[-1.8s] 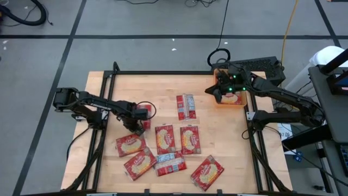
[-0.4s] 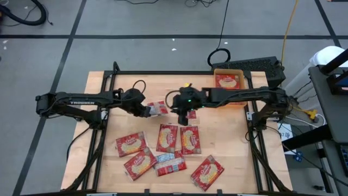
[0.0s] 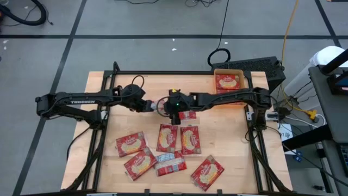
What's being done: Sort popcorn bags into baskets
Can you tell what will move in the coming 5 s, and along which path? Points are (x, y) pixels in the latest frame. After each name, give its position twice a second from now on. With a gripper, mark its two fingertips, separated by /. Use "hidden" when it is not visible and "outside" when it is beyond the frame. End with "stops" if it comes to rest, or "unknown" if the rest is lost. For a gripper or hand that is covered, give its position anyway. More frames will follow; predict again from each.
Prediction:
red popcorn bag: (162, 107) (162, 105) (166, 99) (170, 99) (173, 100) (174, 105) (178, 105) (179, 96) (174, 71) (174, 51) (176, 47)
robot's left gripper: (153, 111)/(153, 111) (155, 109)/(155, 109) (160, 102)/(162, 102) (163, 87)/(163, 88) (163, 84)/(162, 88) (165, 90)/(165, 95) (176, 89)/(177, 97) (186, 87)/(186, 87) (174, 59)/(174, 59) (161, 33)/(161, 33) (163, 34)/(163, 34)
robot's right gripper: (164, 113)/(164, 104) (163, 106)/(163, 102) (168, 98)/(168, 97) (178, 91)/(178, 91) (180, 98)/(181, 97) (181, 103)/(181, 103) (185, 100)/(185, 99) (187, 95)/(187, 94) (200, 79)/(200, 75) (204, 71)/(205, 67) (195, 61)/(194, 58)

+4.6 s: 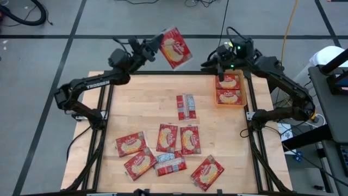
red popcorn bag: (175, 48) (176, 47) (177, 46) (185, 49) (202, 59) (219, 68) (225, 72) (223, 73) (226, 76) (228, 79) (228, 82)
robot's left gripper: (163, 35)/(163, 35) (162, 34)/(162, 34) (162, 35)/(162, 35) (162, 32)/(161, 34) (158, 60)/(161, 62) (164, 78)/(166, 80) (167, 82)/(169, 83) (167, 82)/(169, 83) (167, 83)/(169, 84) (167, 83)/(169, 84) (166, 85)/(169, 87)
robot's right gripper: (201, 69)/(201, 65) (193, 59)/(192, 56) (191, 51)/(191, 50) (198, 47)/(198, 47) (219, 46)/(219, 46) (228, 62)/(228, 62) (231, 66)/(231, 66) (227, 66)/(227, 66) (228, 70)/(230, 70) (234, 68)/(239, 67) (227, 60)/(233, 59)

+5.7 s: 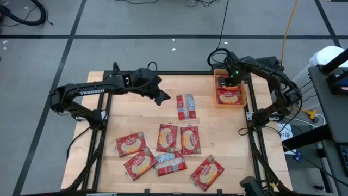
red popcorn bag: (131, 144) (131, 144) (131, 144) (131, 144) (131, 144) (131, 144) (131, 144) (138, 144) (157, 120) (165, 92) (166, 86)
robot's left gripper: (168, 95)/(170, 98) (167, 92)/(170, 94) (166, 89)/(169, 91) (167, 93)/(170, 95) (149, 113)/(153, 117) (136, 128)/(140, 135) (139, 131)/(142, 136) (146, 132)/(146, 132) (162, 108)/(162, 108) (167, 80)/(167, 80) (167, 76)/(167, 76)
robot's right gripper: (227, 87)/(231, 86) (227, 85)/(231, 85) (226, 82)/(230, 82) (223, 80)/(226, 80) (214, 86)/(216, 86) (208, 93)/(211, 93) (207, 94)/(210, 94) (206, 90)/(209, 90) (206, 81)/(209, 80) (196, 75)/(198, 73) (176, 81)/(180, 78)

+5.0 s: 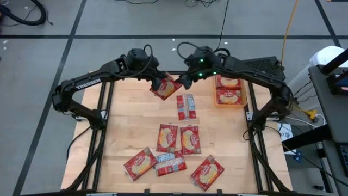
red popcorn bag: (166, 86) (166, 86) (174, 85) (200, 80) (228, 79) (230, 89) (229, 92) (229, 93) stops
robot's left gripper: (167, 76)/(167, 76) (168, 79)/(168, 79) (168, 78)/(168, 79) (164, 74)/(167, 79) (163, 73)/(166, 77) (163, 73)/(166, 76) (163, 73)/(166, 76) (163, 73)/(166, 76) (163, 73)/(166, 76) (162, 75)/(165, 78) (162, 79)/(165, 83)
robot's right gripper: (176, 81)/(180, 78) (171, 87)/(175, 83) (174, 85)/(175, 85) (204, 79)/(204, 78) (233, 75)/(233, 75) (234, 84)/(234, 84) (230, 88)/(230, 88) (230, 89)/(230, 89) (234, 93)/(237, 94) (236, 93)/(241, 93) (237, 88)/(241, 88)

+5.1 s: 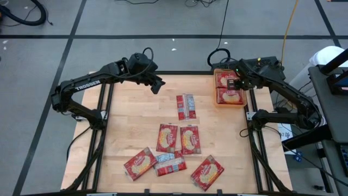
red popcorn bag: (167, 138) (167, 138) (167, 138) (167, 138) (168, 139) (168, 135) (168, 123) (169, 111) (175, 98) (177, 86) (178, 83)
robot's left gripper: (162, 80)/(165, 83) (159, 93)/(162, 97) (151, 124)/(156, 129) (157, 122)/(164, 126) (162, 126)/(167, 127) (169, 120)/(169, 120) (168, 109)/(168, 109) (168, 101)/(168, 101) (170, 88)/(170, 88) (169, 78)/(169, 78) (168, 73)/(168, 73)
robot's right gripper: (237, 87)/(242, 87) (218, 78)/(222, 79) (202, 75)/(205, 75) (197, 78)/(200, 77) (198, 78)/(200, 77) (197, 79)/(200, 79) (193, 90)/(196, 89) (188, 106)/(190, 104) (185, 105)/(188, 100) (185, 96)/(188, 91) (188, 86)/(188, 85)

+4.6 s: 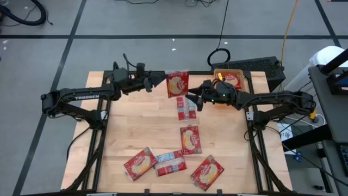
red popcorn bag: (177, 84) (178, 82) (179, 85) (191, 108) (197, 111) (198, 110) (198, 109) (198, 110) (200, 111) (196, 117) (191, 115)
robot's left gripper: (168, 75)/(168, 75) (168, 74)/(168, 74) (168, 76)/(168, 76) (162, 71)/(165, 73) (162, 90)/(165, 92) (165, 101)/(168, 102) (165, 103)/(168, 103) (165, 103)/(168, 103) (165, 105)/(168, 106) (166, 104)/(169, 105) (172, 103)/(177, 108)
robot's right gripper: (185, 95)/(187, 90) (188, 86)/(188, 86) (192, 90)/(192, 90) (197, 95)/(197, 95) (201, 108)/(201, 108) (191, 96)/(192, 95) (199, 98)/(199, 92) (201, 105)/(201, 100) (204, 110)/(204, 109) (201, 110)/(201, 110) (196, 108)/(196, 108)

